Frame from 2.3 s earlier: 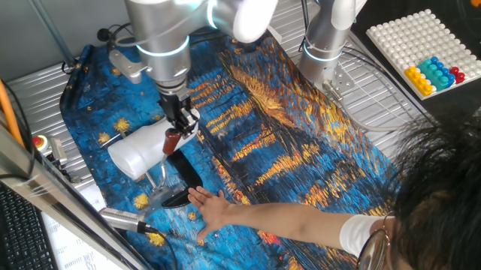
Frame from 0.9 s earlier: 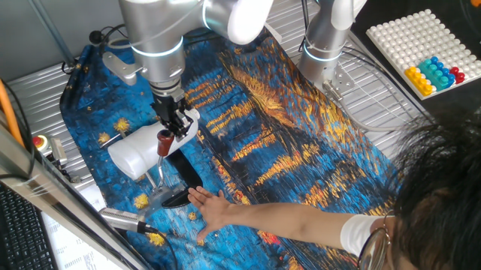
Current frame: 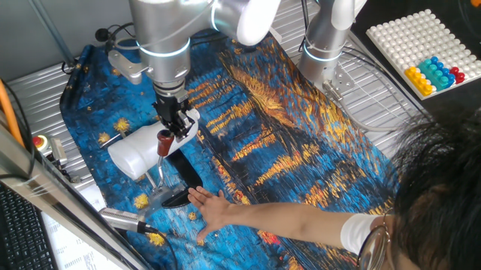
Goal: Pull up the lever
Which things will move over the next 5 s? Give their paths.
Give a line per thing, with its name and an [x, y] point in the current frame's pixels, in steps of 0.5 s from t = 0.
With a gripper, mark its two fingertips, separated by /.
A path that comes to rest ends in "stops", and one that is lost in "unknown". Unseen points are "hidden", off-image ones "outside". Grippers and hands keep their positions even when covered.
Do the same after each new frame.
metal lever with red-brown handle: [163, 153] [159, 155] [154, 156] [150, 158] [145, 160] [141, 163] [136, 165] [136, 165] [136, 165] [135, 165] [132, 168]
gripper: [178, 139]/[173, 135] [177, 139]/[172, 135] [168, 141]/[164, 137] [158, 145]/[153, 141] [149, 151]/[145, 146] [144, 156]/[139, 152] [146, 154]/[142, 149] [150, 147]/[146, 143] [147, 150]/[143, 145] [140, 155]/[135, 151] [137, 159]/[133, 155]

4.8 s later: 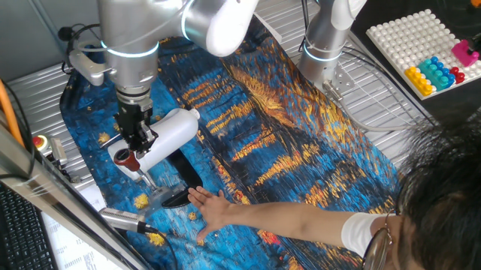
metal lever with red-brown handle: [134, 167] [129, 169] [125, 173] [121, 176] [118, 178] [115, 182] [113, 184] stops
gripper: [140, 156]/[135, 151] [136, 161]/[132, 157] [132, 168]/[127, 163] [129, 172]/[125, 168] [128, 176]/[124, 171] [125, 181]/[121, 176] [123, 183]/[119, 178] [123, 182]/[119, 178] [123, 182]/[115, 172] [121, 177]/[114, 170] [117, 176]/[117, 176]

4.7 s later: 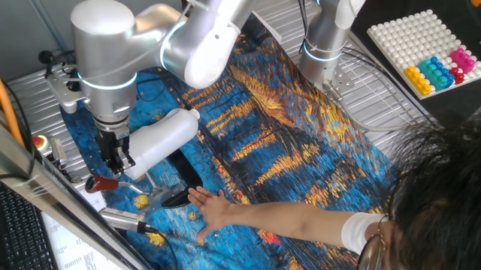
gripper: [119, 177]/[115, 172] [117, 177]/[117, 177] [119, 177]/[119, 177] [120, 180]/[117, 176] [118, 177]/[118, 177] [117, 179]/[117, 179] [117, 179]/[117, 179] [121, 169]/[121, 169] [133, 145]/[133, 145] [146, 115]/[146, 115] [152, 105]/[152, 105]

